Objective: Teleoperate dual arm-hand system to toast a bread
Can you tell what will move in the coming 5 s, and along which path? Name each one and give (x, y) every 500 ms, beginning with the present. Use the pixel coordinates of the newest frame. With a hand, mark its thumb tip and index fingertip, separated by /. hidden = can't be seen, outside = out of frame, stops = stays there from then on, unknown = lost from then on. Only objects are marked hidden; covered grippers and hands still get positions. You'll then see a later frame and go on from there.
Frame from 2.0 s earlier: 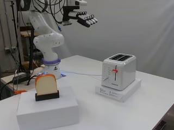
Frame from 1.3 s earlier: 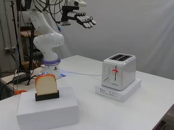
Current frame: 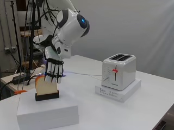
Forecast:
slice of bread: (46, 86) (46, 86) (46, 85) (50, 85) (54, 84) (61, 80) (85, 63) (117, 49) (122, 49) (124, 47) (125, 47)
black bread holder: (47, 96) (47, 96) (47, 96) (51, 95) (55, 95) (59, 95) stops
plain white flat box: (47, 105) (47, 105) (47, 105) (51, 105) (56, 104) (59, 104) stops
five-fingered robot hand: (61, 74)/(59, 83) (57, 77)/(52, 80) (41, 77)/(40, 76) (45, 77)/(45, 77) (50, 76)/(50, 77) (57, 71)/(57, 73) (81, 53)/(84, 54) (118, 42)/(123, 41) (122, 42)/(130, 42) (124, 40)/(131, 40) (125, 40)/(133, 40)

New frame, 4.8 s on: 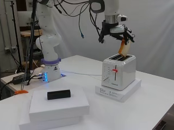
slice of bread: (125, 48) (126, 47) (128, 49) (131, 52) (131, 53) (131, 53) (130, 53) (127, 53) (129, 55) stops
five-fingered robot hand: (124, 40)/(132, 41) (126, 39)/(134, 38) (127, 40)/(136, 41) (131, 38)/(140, 39) (134, 41)/(142, 42) (133, 48)/(142, 51) (130, 47)/(138, 50) (126, 49)/(130, 55) (130, 41)/(139, 43) (136, 46)/(148, 51) (132, 47)/(140, 52)

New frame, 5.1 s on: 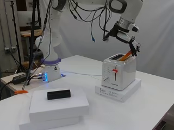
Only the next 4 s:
slice of bread: (128, 55) (126, 55) (125, 56) (123, 57) (123, 57) (123, 58) (122, 61) (122, 64) (122, 64)
red toaster lever: (115, 71) (115, 71) (115, 71) (115, 71) hidden hidden hidden hidden (110, 78)
five-fingered robot hand: (131, 47)/(139, 52) (127, 46)/(134, 48) (125, 46)/(134, 47) (130, 44)/(139, 49) (124, 61)/(126, 71) (119, 69)/(122, 84) (112, 76)/(118, 92) (111, 78)/(116, 94) (112, 24)/(123, 27)

